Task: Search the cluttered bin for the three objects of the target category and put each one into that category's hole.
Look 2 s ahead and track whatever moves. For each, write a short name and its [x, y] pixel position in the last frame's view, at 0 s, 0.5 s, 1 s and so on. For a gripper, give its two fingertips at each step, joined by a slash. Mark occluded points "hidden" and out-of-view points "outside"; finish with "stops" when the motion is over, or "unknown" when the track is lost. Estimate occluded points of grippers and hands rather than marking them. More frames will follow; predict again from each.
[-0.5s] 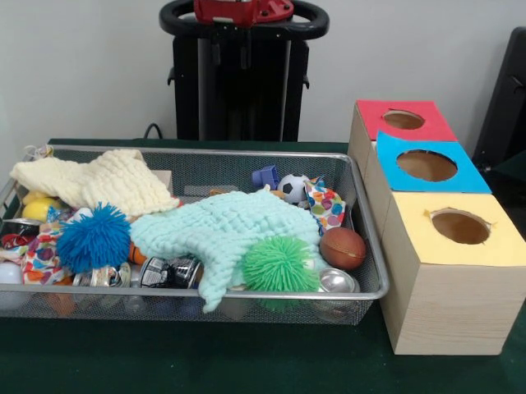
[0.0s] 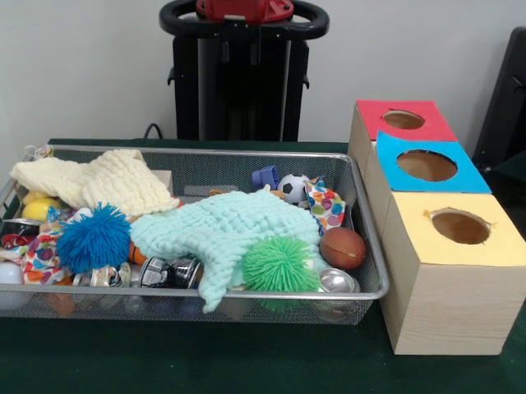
gripper: [250, 61]/[227, 59] [234, 60]/[212, 58] [224, 62]/[202, 60] [215, 70]/[193, 69] [199, 82]/[177, 82]

